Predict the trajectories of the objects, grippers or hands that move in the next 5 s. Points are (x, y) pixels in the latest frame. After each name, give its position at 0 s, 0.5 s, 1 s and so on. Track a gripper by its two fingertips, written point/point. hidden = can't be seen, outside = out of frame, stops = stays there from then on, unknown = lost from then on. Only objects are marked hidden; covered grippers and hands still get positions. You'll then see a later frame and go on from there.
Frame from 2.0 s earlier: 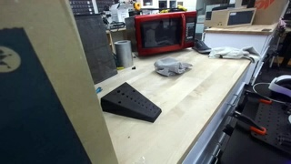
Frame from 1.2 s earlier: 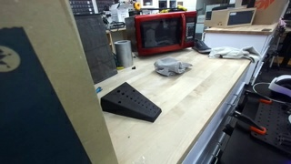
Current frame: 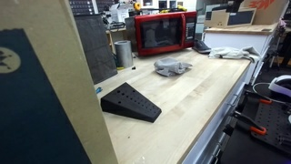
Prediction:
gripper: (233, 13)/(228, 12) (198, 30)/(191, 30) (169, 46)/(161, 49) (159, 51)/(149, 53) (164, 49)/(154, 51) (167, 48)/(157, 51) (166, 49)/(156, 52) (173, 52)/(164, 55) (179, 53)/(170, 56) (185, 60)/(176, 62) (187, 62)/(177, 62)

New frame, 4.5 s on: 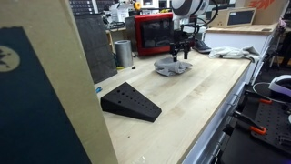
grey cloth: (171, 67) (171, 67) (171, 67) (171, 67) (171, 67) (171, 65) (175, 62) (180, 57) (184, 57) (184, 60) (182, 63)
gripper: (185, 59)/(176, 62) (186, 62)/(176, 62) (189, 66)/(179, 65) (189, 68)/(181, 65) (183, 68)/(181, 67) (183, 62)/(182, 62) (190, 49)/(189, 49) (193, 35)/(192, 35) (197, 32)/(197, 32) (201, 28)/(198, 31) (198, 24)/(189, 30)

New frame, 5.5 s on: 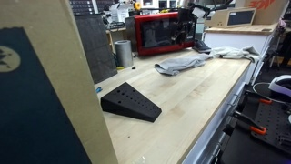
grey cloth: (182, 63) (182, 63) (182, 63) (181, 64) (180, 65) (178, 67) (175, 68) (173, 69) stops
gripper: (182, 42)/(173, 44) (177, 55)/(171, 58) (179, 65)/(174, 69) (178, 70)/(175, 71) (173, 72)/(172, 72) (163, 73)/(163, 73) (156, 70)/(156, 70) (151, 65)/(146, 64) (168, 50)/(156, 50) (189, 54)/(179, 57) (189, 67)/(187, 68)

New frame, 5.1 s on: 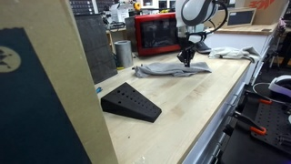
grey cloth: (172, 69) (181, 71) (183, 73) (182, 74) (182, 74) (182, 74) (182, 74) (182, 74) (183, 72) (184, 68) (185, 65)
gripper: (188, 67)/(187, 68) (196, 70)/(196, 70) (199, 74)/(199, 75) (196, 68)/(194, 69) (195, 54)/(189, 58) (188, 62)/(180, 67) (179, 71)/(174, 73) (175, 75)/(175, 75) (175, 66)/(175, 66) (185, 50)/(185, 50) (191, 41)/(191, 41)

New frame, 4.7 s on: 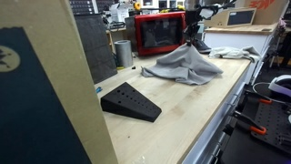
grey cloth: (184, 66) (185, 64) (184, 70) (184, 70) (184, 70) (184, 70) (184, 70) (184, 70) (184, 69) (187, 68) (201, 64)
gripper: (189, 45)/(189, 46) (193, 38)/(193, 38) (197, 33)/(192, 37) (199, 37)/(189, 43) (214, 46)/(204, 48) (220, 50)/(211, 53) (219, 58)/(210, 61) (221, 64)/(212, 68) (218, 66)/(214, 67) (219, 62)/(219, 62) (234, 52)/(233, 52)

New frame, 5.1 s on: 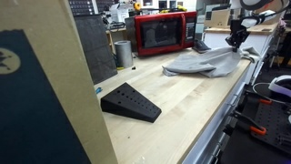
gripper: (236, 50)/(235, 51) (233, 42)/(224, 45) (213, 42)/(202, 47) (196, 54)/(187, 60) (191, 60)/(187, 68) (181, 63)/(181, 73) (175, 68)/(175, 74) (173, 71)/(173, 73) (172, 73)/(173, 74) (172, 75)/(172, 75) (165, 62)/(165, 62)

